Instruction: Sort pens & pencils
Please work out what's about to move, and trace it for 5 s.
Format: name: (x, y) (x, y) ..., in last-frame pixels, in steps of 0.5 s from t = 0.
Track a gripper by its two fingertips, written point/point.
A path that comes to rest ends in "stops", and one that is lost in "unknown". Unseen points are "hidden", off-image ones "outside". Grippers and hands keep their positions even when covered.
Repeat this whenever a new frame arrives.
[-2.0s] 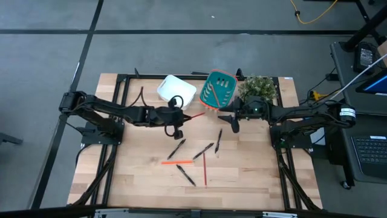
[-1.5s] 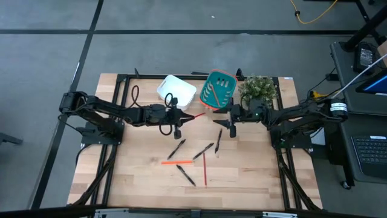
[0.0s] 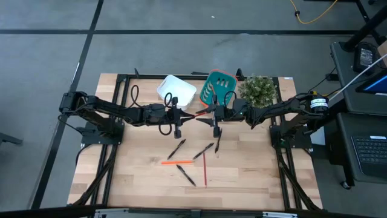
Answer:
red pencil: (194, 117) (195, 117) (197, 116) (201, 106) (212, 94) (220, 88) (222, 86) (220, 90) stops
robot's left gripper: (195, 116)/(195, 117) (196, 117)/(196, 118) (196, 117)/(196, 119) (192, 111)/(193, 116) (189, 107)/(190, 112) (189, 108)/(190, 112) (189, 107)/(190, 112) (189, 107)/(190, 112) (188, 106)/(189, 110) (187, 104)/(188, 109) (186, 102)/(188, 106)
robot's right gripper: (196, 119)/(196, 113) (196, 117)/(196, 115) (196, 117)/(196, 116) (197, 106)/(197, 105) (209, 89)/(210, 89) (215, 87)/(216, 86) (217, 86)/(218, 86) (214, 90)/(215, 89) (213, 92)/(215, 91) (211, 85)/(214, 83) (211, 86)/(213, 83)

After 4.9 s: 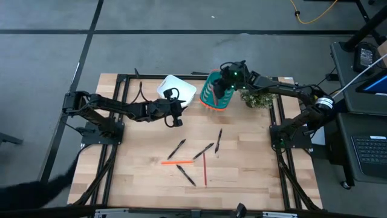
robot's left gripper: (186, 102)/(188, 106) (180, 104)/(181, 109) (173, 124)/(173, 129) (173, 140)/(173, 145) (176, 154)/(175, 159) (176, 158)/(176, 162) stops
robot's right gripper: (212, 84)/(214, 81) (208, 92)/(210, 89) (202, 109)/(203, 106) (201, 120)/(202, 115) (201, 122)/(202, 118) (204, 124)/(205, 120) (202, 135)/(202, 131) (204, 145)/(205, 140) (207, 149)/(208, 144) stops

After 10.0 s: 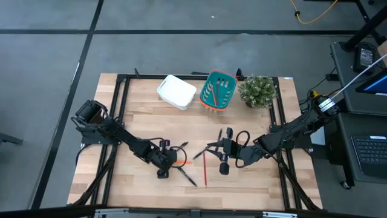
orange pencil: (176, 162) (176, 162) (176, 162) (177, 159) (177, 153) (176, 146) (175, 139) (177, 137) (179, 136) (180, 134) (182, 133)
robot's left gripper: (171, 161)/(171, 163) (171, 162)/(171, 162) (173, 162)/(173, 163) (176, 160)/(176, 160) (176, 152)/(176, 153) (176, 149)/(176, 150) (173, 140)/(173, 140) (175, 138)/(174, 138) (177, 134)/(177, 135) (179, 131)/(179, 132) (179, 131)/(179, 132)
robot's right gripper: (206, 150)/(207, 145) (206, 150)/(207, 145) (206, 150)/(207, 145) (206, 150)/(207, 145) (206, 157)/(206, 152) (204, 156)/(205, 152) (199, 151)/(199, 146) (193, 147)/(194, 142) (191, 143)/(193, 135) (188, 140)/(190, 130) (187, 139)/(188, 129)

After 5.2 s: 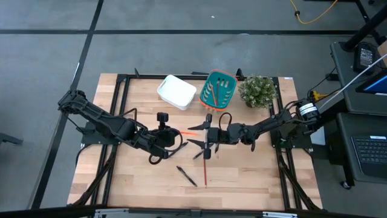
orange pencil: (183, 133) (184, 134) (185, 135) (185, 135) (184, 128) (189, 114) (202, 103) (215, 93) stops
robot's left gripper: (179, 131)/(179, 132) (180, 133)/(180, 133) (180, 135)/(180, 135) (181, 135)/(180, 137) (178, 126)/(178, 131) (169, 114)/(170, 118) (166, 110)/(167, 114) (165, 110)/(166, 114) (165, 107)/(166, 111) stops
robot's right gripper: (187, 139)/(188, 129) (187, 137)/(188, 132) (187, 135)/(188, 134) (187, 136)/(188, 134) (188, 130)/(188, 128) (190, 112)/(191, 111) (208, 99)/(209, 98) (215, 93)/(216, 93) stops

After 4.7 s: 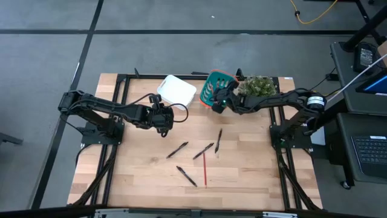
robot's left gripper: (167, 107)/(167, 111) (167, 107)/(168, 111) (167, 107)/(168, 111) (167, 107)/(168, 111) (165, 111)/(166, 115) (159, 120)/(160, 125) (157, 123)/(158, 128) (156, 129)/(157, 133) (155, 136)/(155, 140) (153, 139)/(153, 143) (153, 138)/(153, 143)
robot's right gripper: (218, 90)/(218, 89) (217, 90)/(217, 89) (216, 91)/(218, 88) (216, 90)/(218, 87) (216, 95)/(219, 92) (214, 116)/(216, 113) (212, 137)/(214, 134) (201, 155)/(201, 155) (202, 162)/(203, 162) (203, 166)/(204, 165) (201, 165)/(205, 162)

